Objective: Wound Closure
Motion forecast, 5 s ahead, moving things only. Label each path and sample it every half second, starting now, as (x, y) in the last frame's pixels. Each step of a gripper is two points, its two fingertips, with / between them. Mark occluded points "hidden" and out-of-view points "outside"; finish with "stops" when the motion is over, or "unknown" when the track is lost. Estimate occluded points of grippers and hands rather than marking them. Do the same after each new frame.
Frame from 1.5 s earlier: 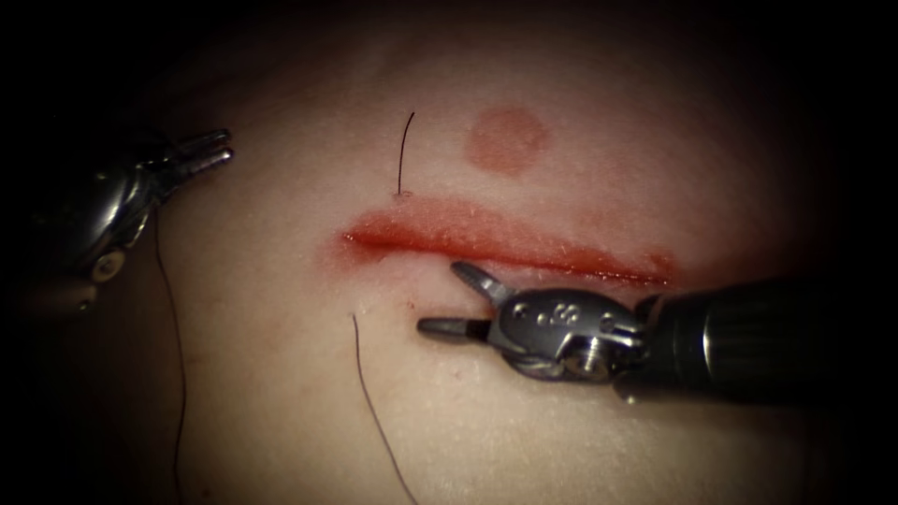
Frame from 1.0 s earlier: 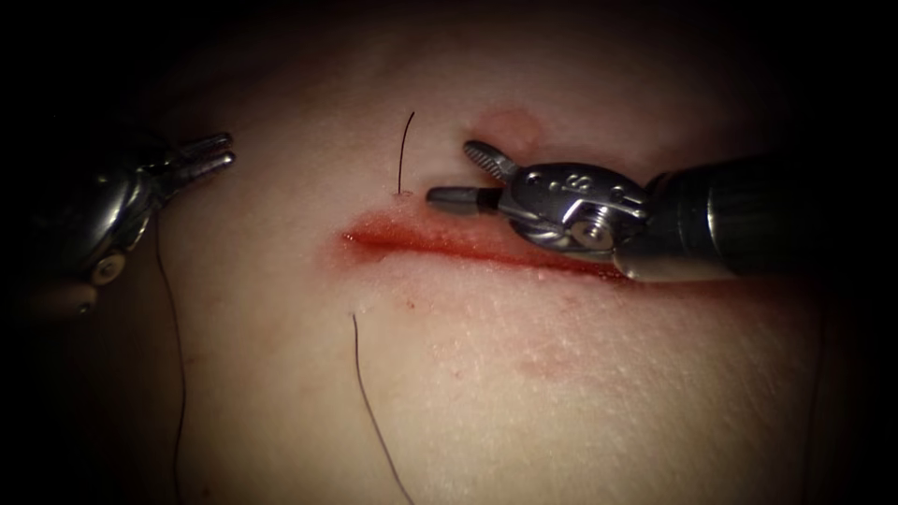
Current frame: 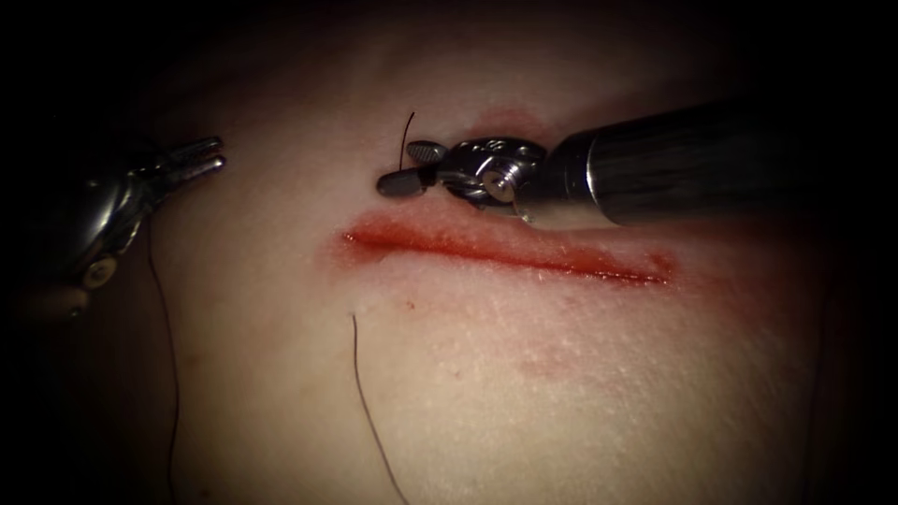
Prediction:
black suture thread: (359, 373) (352, 371) (344, 368) (338, 362) (335, 354) (335, 347) (335, 346) (335, 348) stops
curved suture needle: (154, 178) (151, 179) (149, 179) (147, 180) (147, 182) (148, 182) (148, 180) (148, 183) (182, 199) (317, 243) (317, 243)
left gripper: (220, 142)/(223, 161) (217, 142)/(220, 162) (214, 142)/(217, 162) (212, 142)/(216, 163) (213, 144)/(216, 165) (214, 144)/(217, 165) (216, 142)/(219, 163) (216, 145)/(219, 165) (215, 146)/(219, 177) (204, 144)/(217, 210) (216, 160)/(228, 221)
right gripper: (408, 147)/(377, 187) (400, 147)/(381, 173) (392, 146)/(384, 160) (391, 128)/(388, 135) (393, 96)/(391, 103) (395, 74)/(393, 81) (398, 65)/(390, 79) (425, 55)/(396, 99) (471, 69)/(447, 121) (471, 134)/(452, 197) (484, 210)/(471, 278)

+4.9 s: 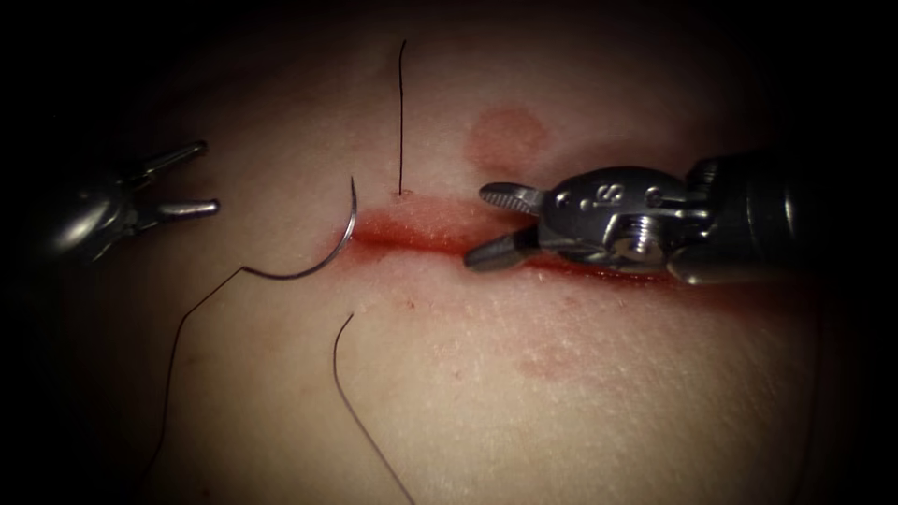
black suture thread: (335, 353) (335, 353) (335, 353) (335, 353) (336, 353) (337, 353) (336, 353) (326, 352) (337, 350) (387, 342) (438, 334)
left gripper: (205, 144)/(219, 206) (260, 220)/(264, 279) (315, 295)/(309, 351) (370, 375)/(356, 428) (410, 459)/(391, 502) (434, 497)/(420, 503) (427, 492)/(424, 495) (402, 435)/(399, 448) (366, 407)/(365, 426) (370, 371)/(370, 419) (375, 335)/(376, 412)
right gripper: (480, 192)/(466, 261) (499, 280)/(491, 348) (518, 369)/(517, 435) (546, 424)/(543, 497) (571, 398)/(567, 470) (569, 385)/(565, 458) (566, 388)/(561, 461) (559, 378)/(553, 451) (542, 331)/(532, 405) (553, 337)/(543, 412) (564, 342)/(553, 419)

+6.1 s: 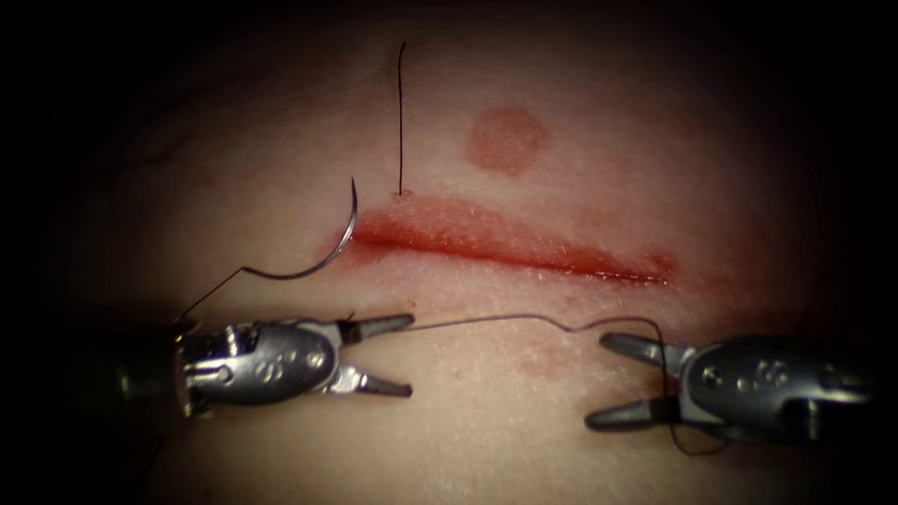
black suture thread: (455, 323) (459, 320) (460, 316) (459, 317) (456, 331) (453, 345) (445, 356) (433, 365) (423, 368) (418, 361) (419, 344)
left gripper: (414, 320)/(411, 393) (457, 304)/(454, 382) (530, 293)/(523, 378) (550, 287)/(542, 364) (486, 308)/(481, 359) (423, 328)/(420, 354) (383, 365)/(380, 381) (359, 412)/(354, 430) (349, 428)/(343, 447) (343, 402)/(337, 422) (331, 342)/(326, 363)
right gripper: (600, 339)/(586, 421) (607, 364)/(598, 452) (590, 359)/(581, 444) (594, 362)/(586, 447) (603, 361)/(595, 448) (612, 361)/(604, 450) (572, 328)/(566, 404) (499, 274)/(496, 327) (381, 258)/(380, 286) (266, 276)/(265, 289) (217, 312)/(217, 324)

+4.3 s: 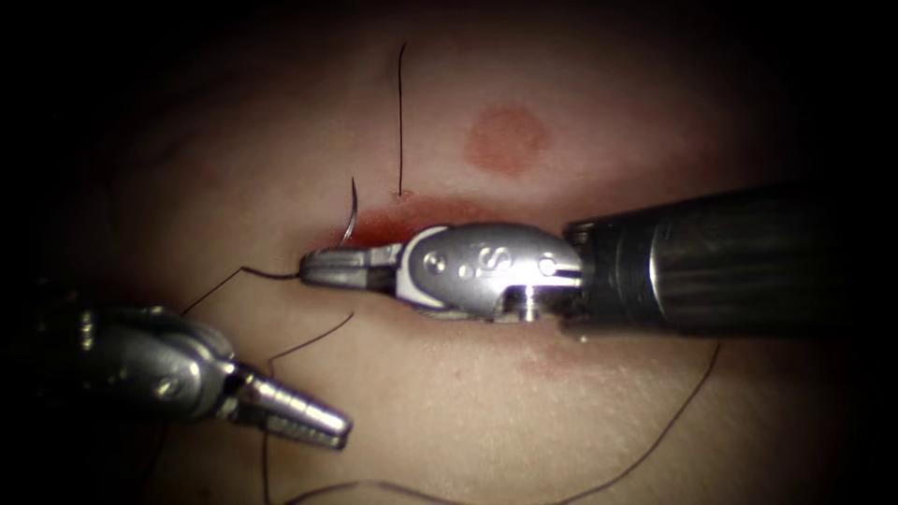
black suture thread: (418, 368) (418, 353) (419, 334) (405, 310) (403, 306) (406, 307) (413, 310) (424, 318) (432, 321) (428, 312) (422, 297)
left gripper: (349, 425)/(342, 445) (336, 375)/(331, 396) (326, 302)/(321, 323) (311, 224)/(308, 242) (323, 196)/(321, 214) (330, 181)/(328, 197) (332, 178)/(330, 194) (344, 180)/(341, 195) (346, 202)/(344, 216) (345, 235)/(344, 249) (340, 253)/(339, 268)
right gripper: (302, 262)/(300, 276) (225, 291)/(225, 304) (212, 338)/(212, 349) (228, 366)/(230, 377) (243, 367)/(246, 379) (256, 336)/(264, 383) (268, 300)/(274, 378) (268, 299)/(273, 379) (292, 276)/(295, 354) (323, 246)/(319, 322) (340, 217)/(326, 294)

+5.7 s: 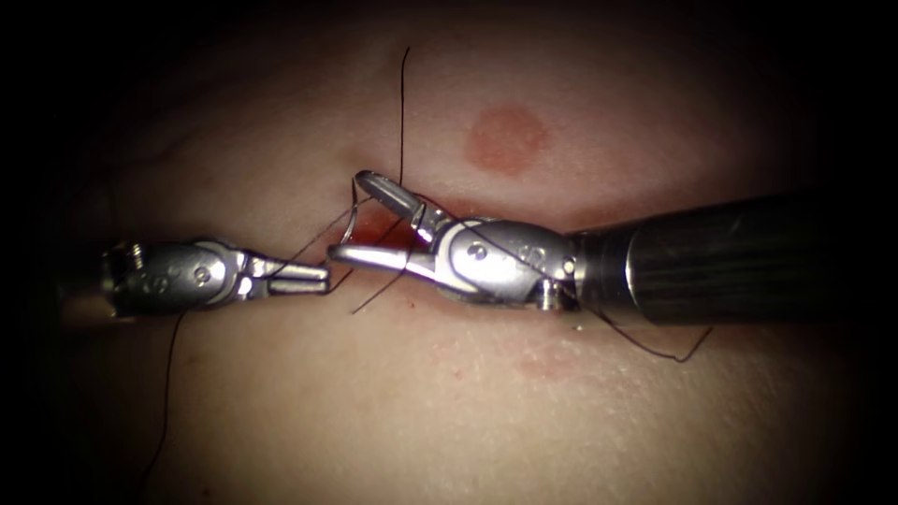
black suture thread: (413, 275) (406, 276) (397, 280) (396, 273) (400, 267) (407, 270) (414, 272) (425, 281) (443, 299) (439, 303) (446, 316)
left gripper: (328, 272)/(328, 288) (314, 333)/(313, 348) (300, 382)/(298, 400) (315, 289)/(314, 308) (342, 193)/(342, 212) (377, 144)/(377, 163) (413, 96)/(413, 115) (430, 79)/(430, 96) (420, 109)/(420, 123) (435, 125)/(435, 139) (441, 163)/(441, 177)
right gripper: (358, 175)/(330, 252) (362, 171)/(334, 245) (363, 173)/(336, 247) (352, 188)/(329, 262) (337, 204)/(317, 279) (322, 218)/(302, 294) (306, 233)/(287, 310) (298, 244)/(281, 324) (305, 252)/(288, 335) stops

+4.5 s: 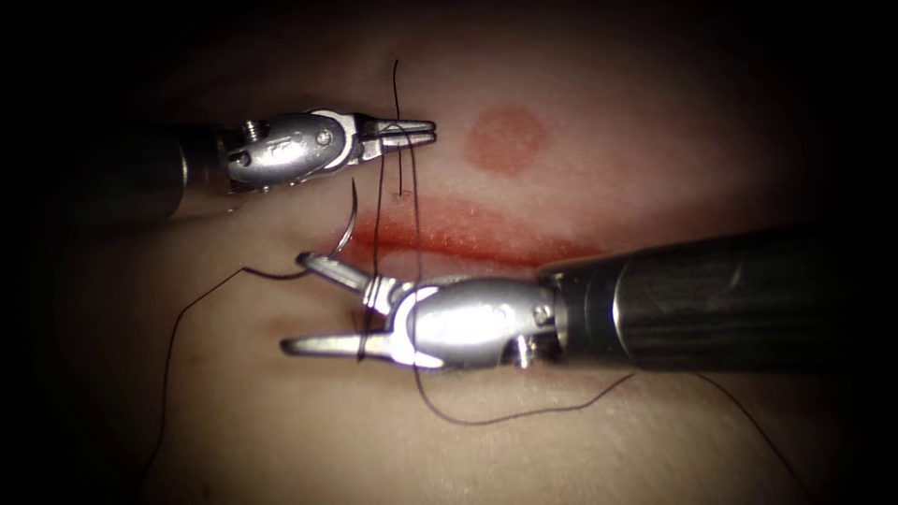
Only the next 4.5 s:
black suture thread: (439, 303) (446, 316) (456, 335) (462, 330) (462, 309) (459, 299) (454, 285) (452, 277) stops
left gripper: (435, 125)/(435, 139) (441, 163)/(441, 177) (425, 223)/(425, 236) (408, 272)/(408, 285) (427, 290)/(427, 302) (430, 273)/(430, 285) (431, 259)/(431, 271) (421, 244)/(421, 256) (413, 239)/(413, 251) (409, 239)/(409, 251)
right gripper: (299, 258)/(282, 345) (305, 254)/(288, 342) (344, 223)/(319, 313) (387, 170)/(352, 252) (407, 119)/(351, 184) (419, 108)/(360, 159) (419, 86)/(362, 131) (425, 80)/(371, 120) (419, 80)/(367, 118) (414, 88)/(364, 124)

